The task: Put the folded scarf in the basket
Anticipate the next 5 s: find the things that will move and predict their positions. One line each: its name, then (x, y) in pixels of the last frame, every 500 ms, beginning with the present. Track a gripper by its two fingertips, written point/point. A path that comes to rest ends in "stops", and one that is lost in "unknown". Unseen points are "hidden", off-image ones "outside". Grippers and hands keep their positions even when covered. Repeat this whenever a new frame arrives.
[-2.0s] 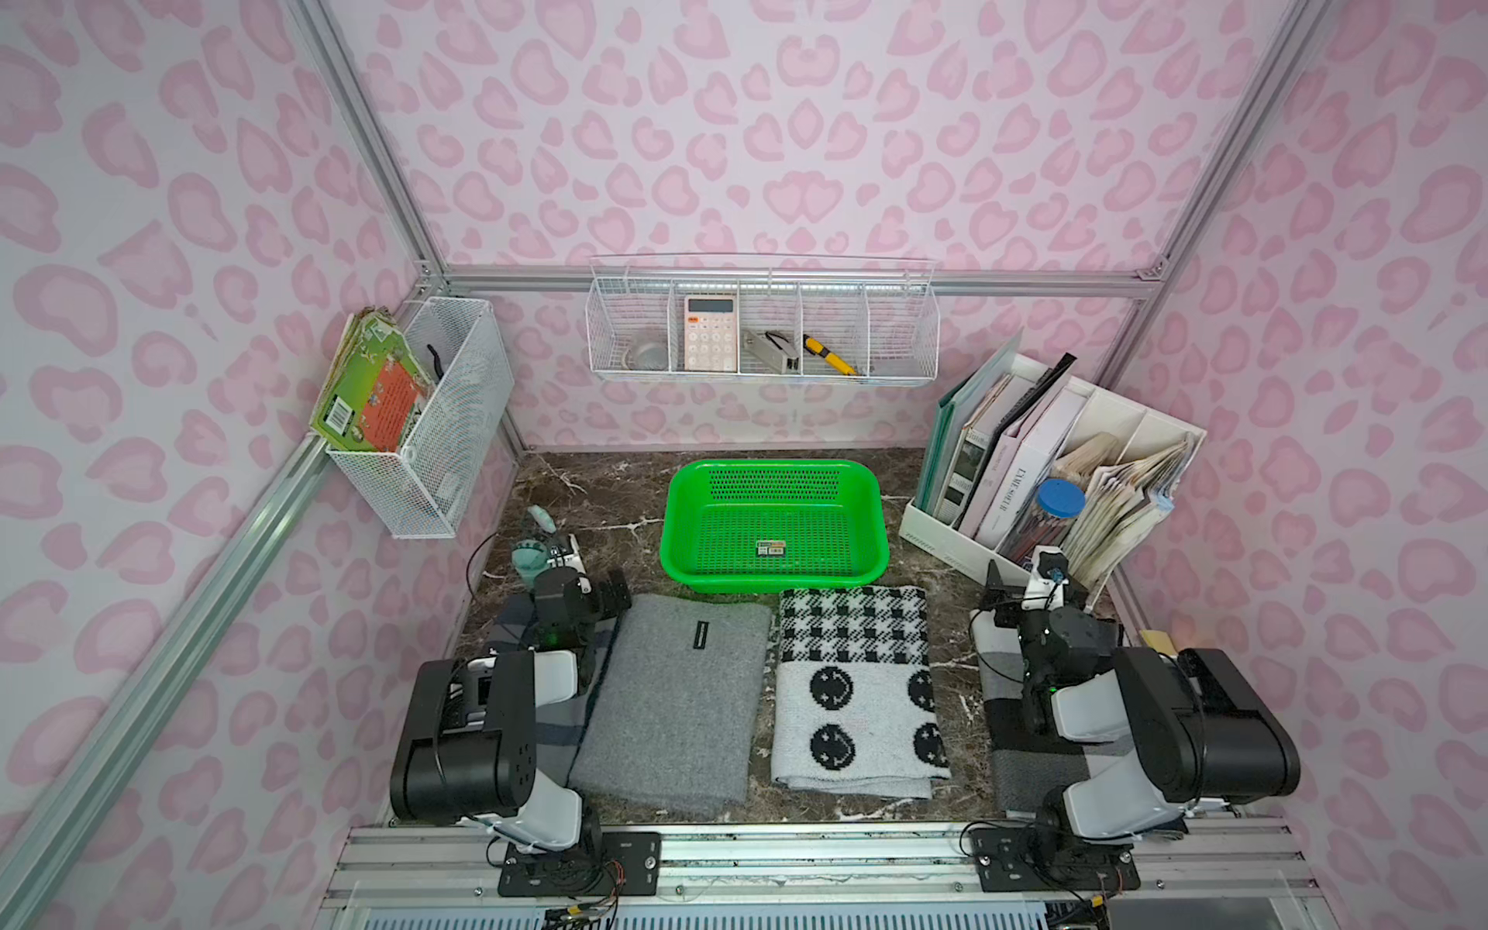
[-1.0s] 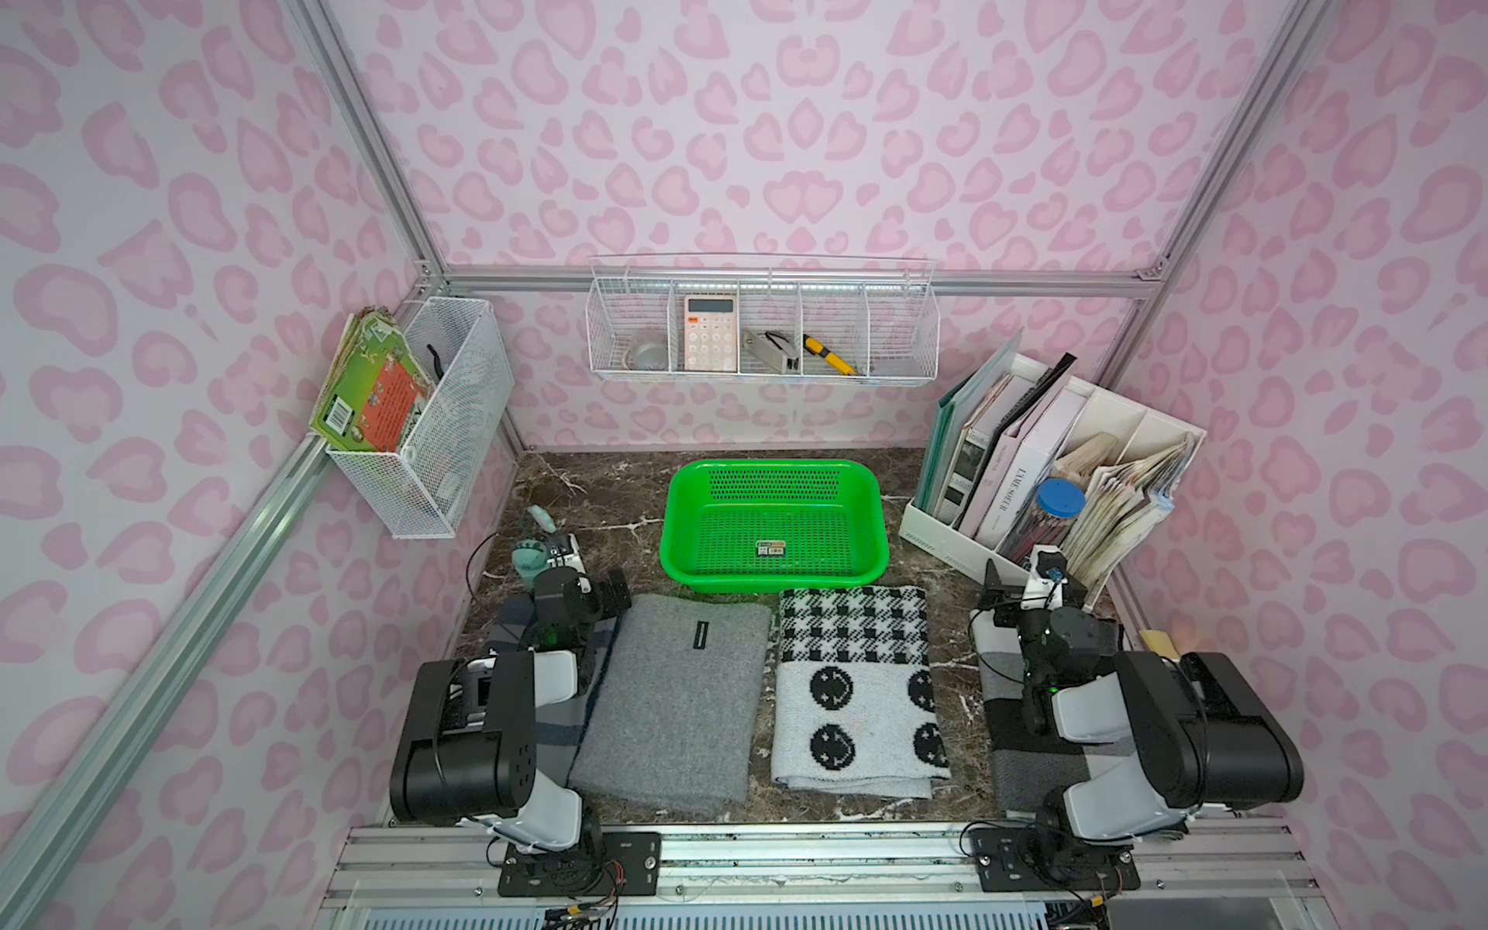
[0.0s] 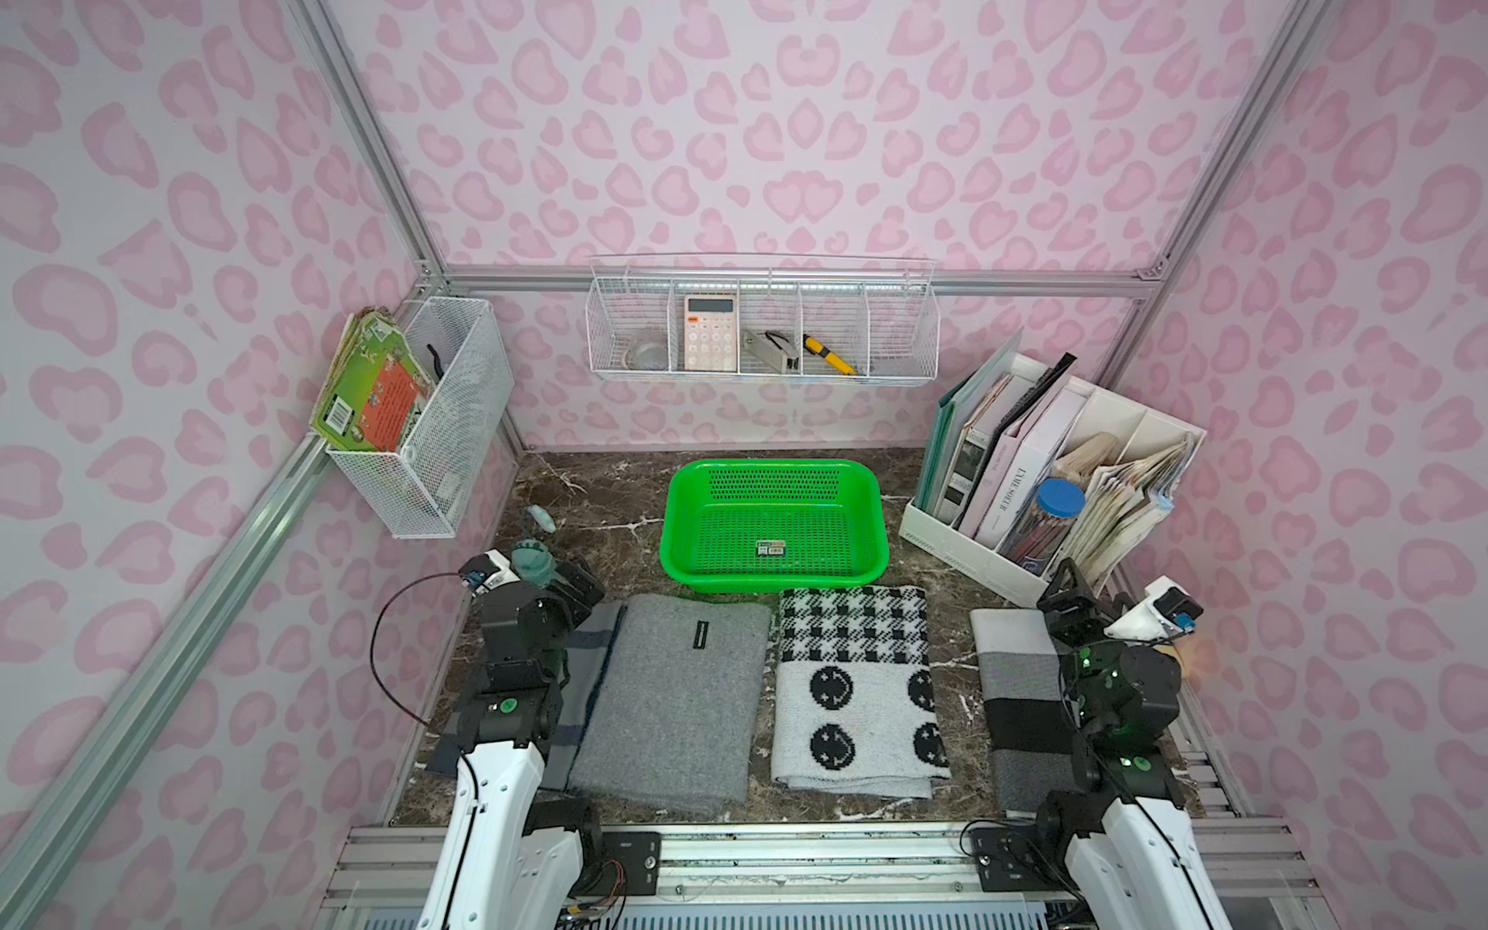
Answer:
robot's left gripper: (535, 599)/(581, 558) (661, 595)/(703, 577) (747, 698)/(804, 696) (769, 743)/(828, 735) (780, 777)/(833, 765) (802, 767)/(818, 760) (782, 715)/(813, 702) (765, 706)/(806, 687) (771, 777)/(824, 762) (799, 782)/(851, 762) (811, 766)/(849, 745)
robot's right gripper: (1065, 561)/(1116, 593) (1022, 558)/(1069, 577) (903, 609)/(955, 609) (894, 641)/(944, 646) (886, 642)/(930, 651) (907, 658)/(917, 660) (941, 674)/(956, 679) (942, 680)/(970, 691) (924, 620)/(968, 626) (882, 604)/(922, 605) (896, 622)/(925, 626)

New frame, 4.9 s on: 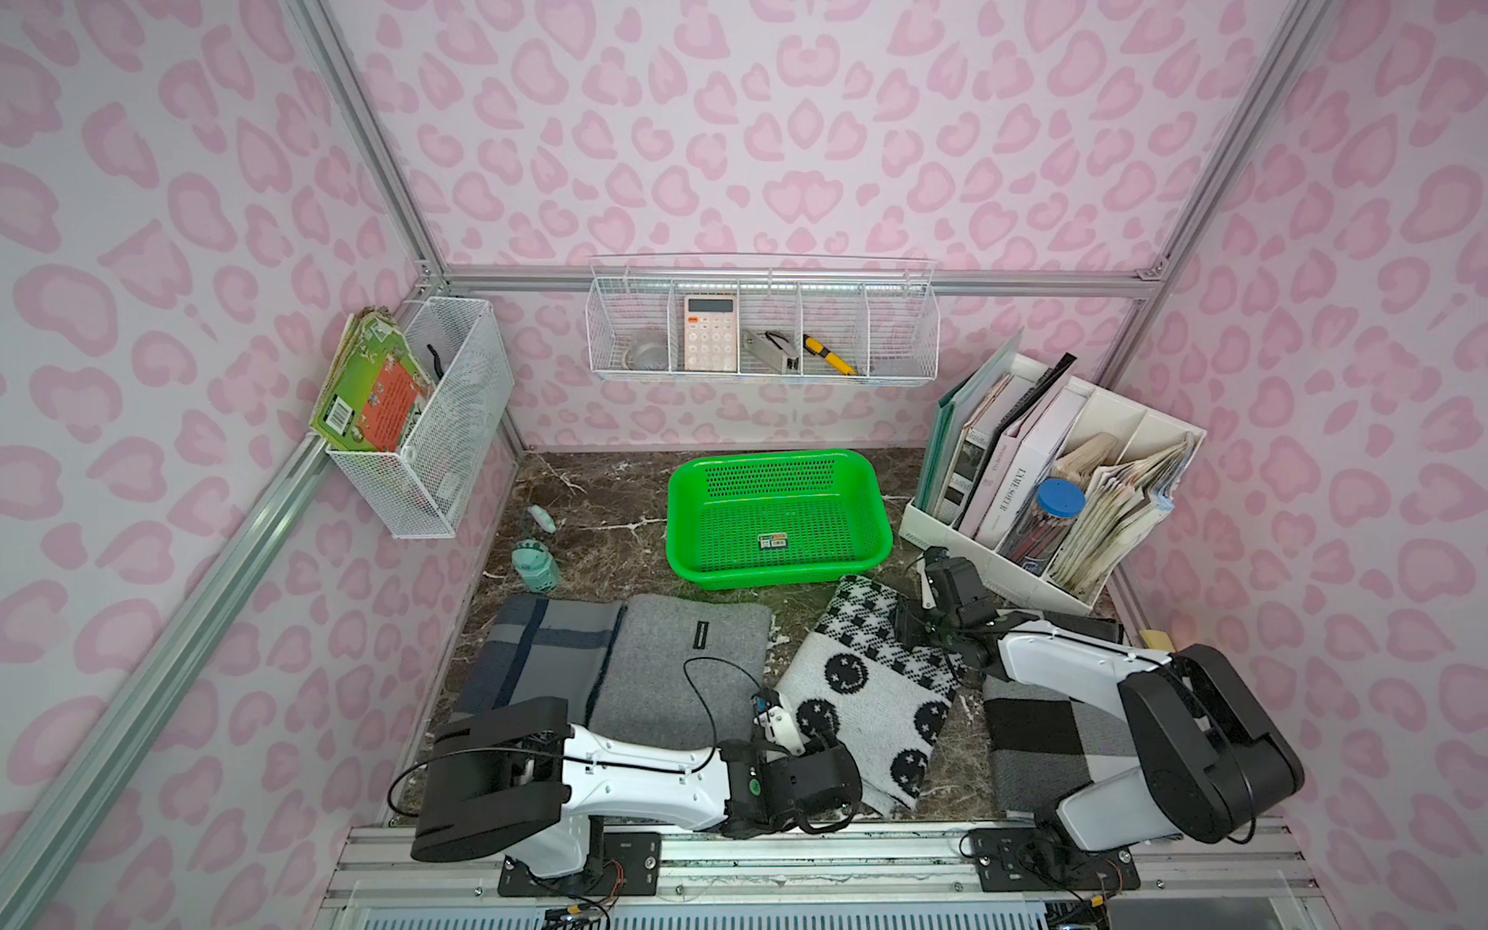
robot's left gripper: (808, 771)/(846, 750) (793, 733)/(829, 709) (786, 675)/(825, 652) (766, 678)/(810, 656) (775, 711)/(822, 691) (765, 713)/(811, 690) (769, 710)/(811, 686) (779, 707)/(803, 694) (795, 696)/(800, 694) (799, 688)/(804, 686) (797, 674)/(802, 673)
robot's right gripper: (891, 617)/(920, 619) (916, 648)/(945, 656) (927, 660)/(958, 672) (942, 643)/(983, 658) (939, 631)/(976, 643) (931, 636)/(964, 646) (924, 636)/(958, 646) (927, 645)/(941, 649) (940, 654)/(942, 654) (944, 644)/(946, 645) (953, 632)/(955, 633)

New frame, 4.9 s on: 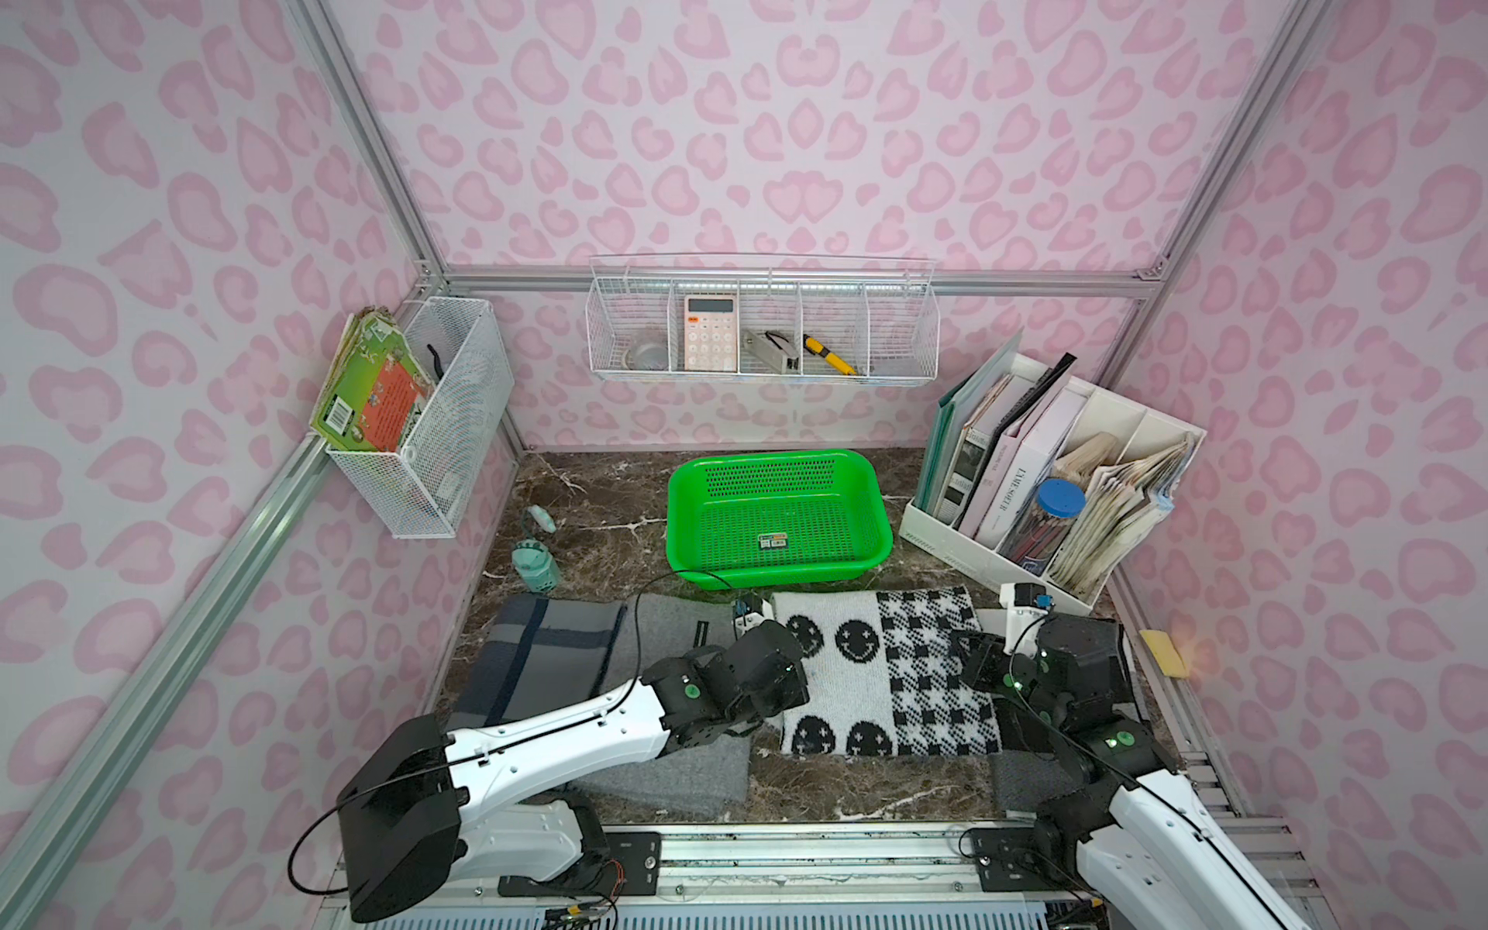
black-and-white smiley houndstooth scarf: (884, 672) (874, 660) (861, 645) (853, 636) (851, 632) (851, 614) (831, 586) (796, 539) (780, 503) stops
robot's left gripper: (798, 675)/(803, 674) (792, 658)/(797, 657) (772, 646)/(777, 645) (768, 628)/(773, 628) (760, 628)/(766, 628) (768, 616)/(774, 616) (758, 581)/(764, 580) (718, 526)/(724, 525) (700, 500)/(704, 499) (708, 491)/(712, 489) (712, 505)/(716, 503)
robot's right gripper: (953, 633)/(955, 634) (947, 622)/(949, 622) (931, 610)/(934, 610) (932, 608)/(934, 608) (931, 601)/(933, 601) (931, 593)/(933, 593) (905, 561)/(908, 561) (859, 492)/(862, 492) (834, 459)/(837, 458) (840, 454)/(842, 453) (836, 467)/(839, 466)

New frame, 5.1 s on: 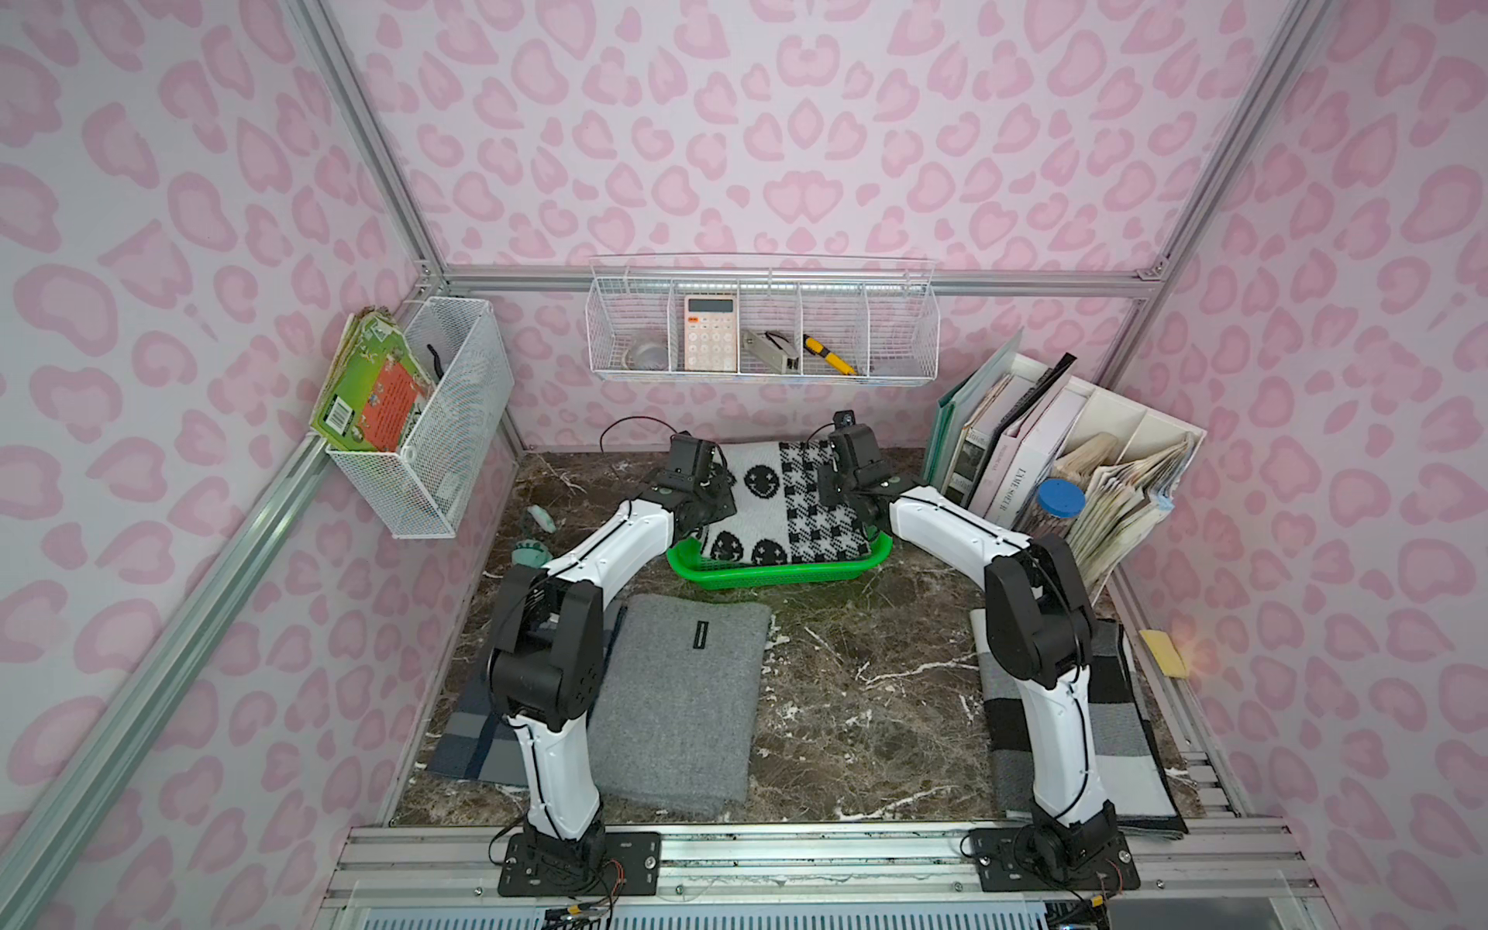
plain grey folded scarf: (674, 702) (674, 702) (674, 702) (674, 702) (674, 702) (674, 702) (674, 702) (674, 702) (674, 702) (680, 706) (729, 712)
robot's left gripper: (715, 500)/(719, 499) (722, 500)/(726, 499) (722, 515)/(726, 513) (718, 517)/(745, 505) (724, 509)/(757, 494) (729, 589)/(772, 579) (683, 687)/(727, 674) (634, 723)/(675, 700) (620, 731)/(661, 703) (622, 728)/(663, 700) (640, 730)/(680, 704)
robot's right gripper: (837, 470)/(839, 470) (843, 476)/(846, 476) (844, 490)/(847, 490) (827, 491)/(854, 487) (829, 485)/(863, 482) (839, 578)/(879, 574) (807, 703)/(843, 698) (722, 755)/(758, 745) (717, 768)/(752, 759) (726, 771)/(728, 770) (802, 751)/(804, 751)

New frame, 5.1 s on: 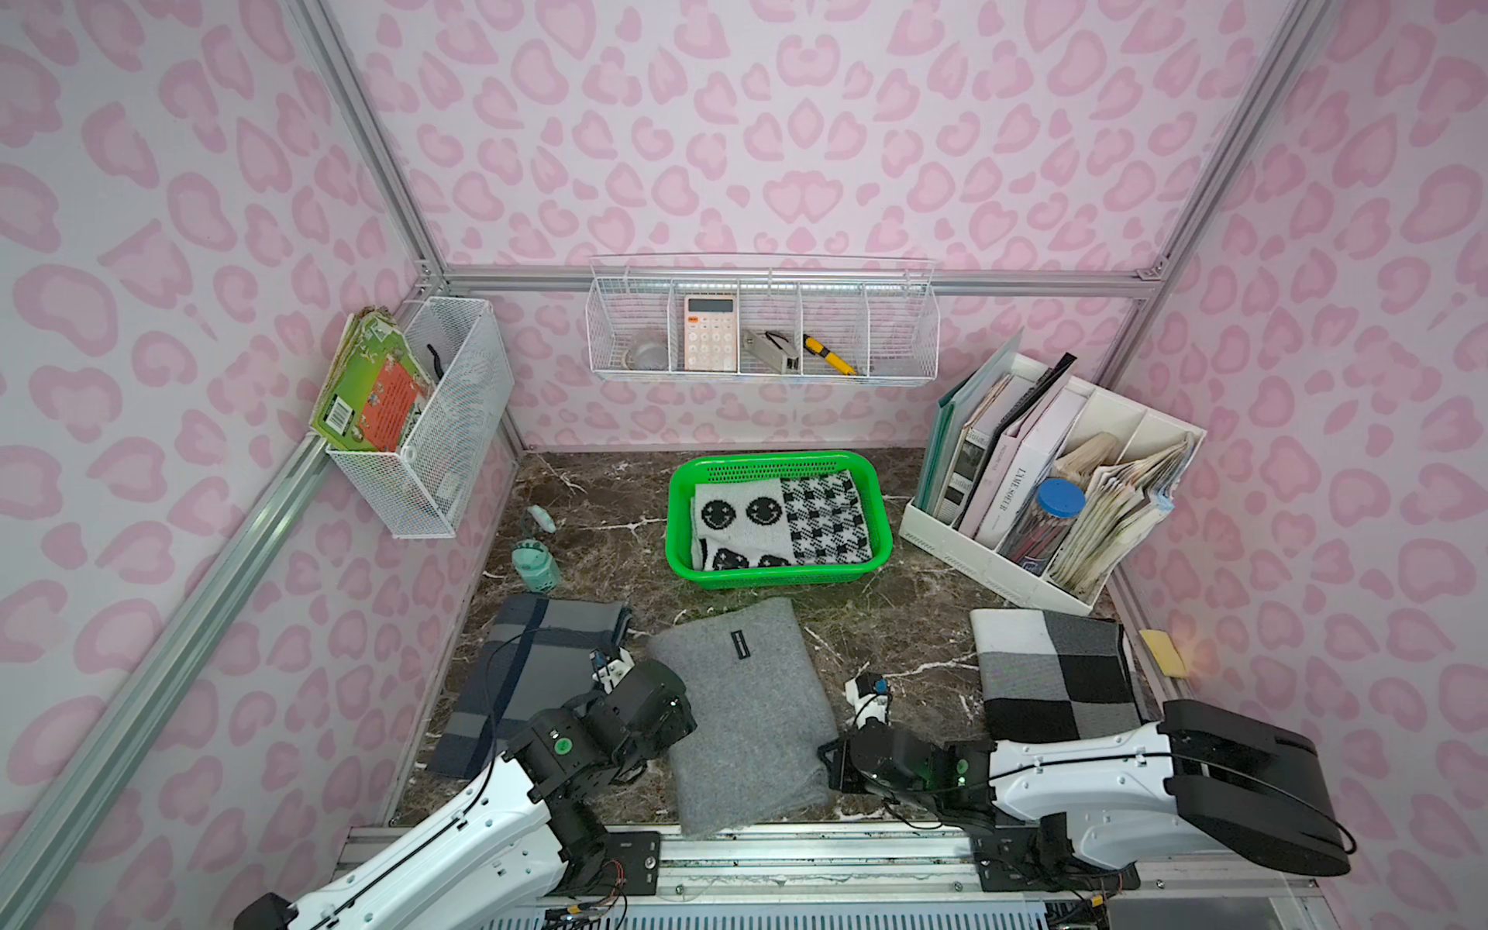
plain grey folded scarf: (746, 714) (753, 714) (753, 714) (756, 718) (785, 718) (830, 715) stops
robot's left gripper: (649, 730)/(688, 705) (656, 743)/(694, 718) (657, 729)/(694, 703) (660, 729)/(687, 709) (726, 696)/(754, 682) (760, 662)/(798, 648) (677, 717)/(717, 693) (657, 772)/(689, 742) (704, 763)/(738, 736) (763, 729)/(794, 708) (744, 666)/(774, 643)
robot's right gripper: (819, 752)/(821, 752) (820, 743)/(854, 744) (800, 686)/(838, 684) (784, 709)/(800, 706) (845, 737)/(866, 736) (896, 707)/(928, 712) (881, 678)/(919, 680) (833, 659)/(868, 657) (839, 660)/(872, 660) (856, 666)/(888, 670) (848, 715)/(881, 716)

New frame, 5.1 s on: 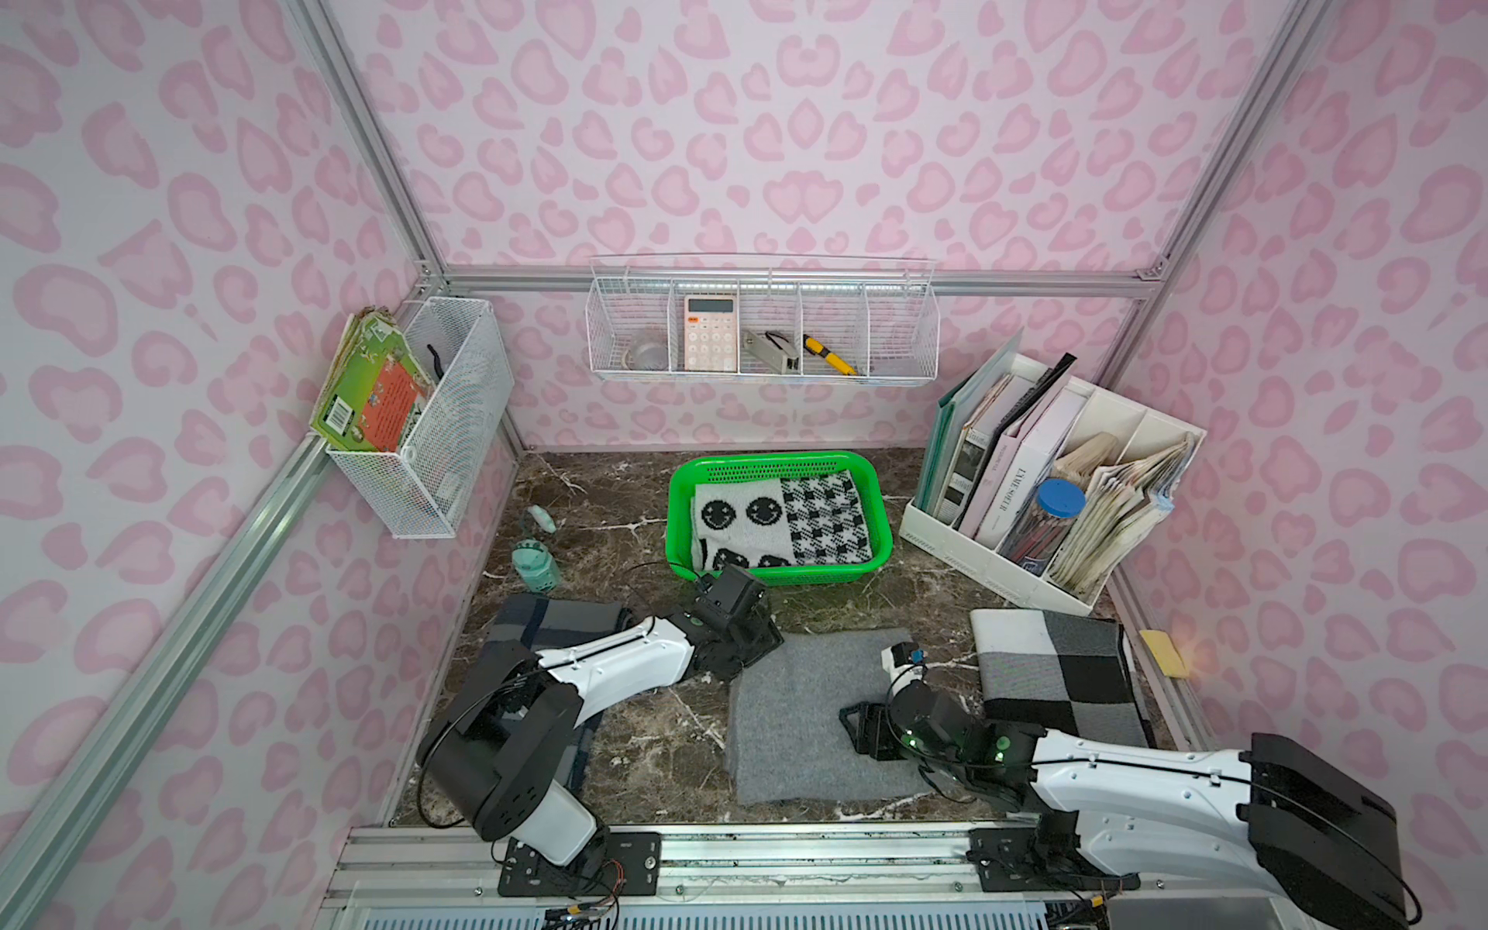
plain grey folded scarf: (835, 714) (835, 714) (835, 714) (835, 714) (835, 715) (835, 716) (833, 708) (824, 657) (808, 575) (788, 514) (777, 491)
robot's left gripper: (747, 657)/(778, 634) (685, 689)/(731, 658) (692, 725)/(741, 700) (715, 733)/(764, 710) (726, 733)/(768, 711) (757, 721)/(759, 720) (753, 705)/(758, 703) (746, 658)/(750, 656) (718, 582)/(723, 580) (699, 498)/(703, 496) (705, 499)/(709, 498)
robot's right gripper: (841, 716)/(876, 716) (858, 672)/(901, 670) (895, 659)/(936, 666) (893, 688)/(933, 695) (886, 690)/(925, 696) (895, 702)/(896, 702) (892, 686)/(894, 686) (888, 623)/(891, 623) (876, 546)/(879, 546) (846, 468)/(849, 468) (832, 471)/(835, 471)

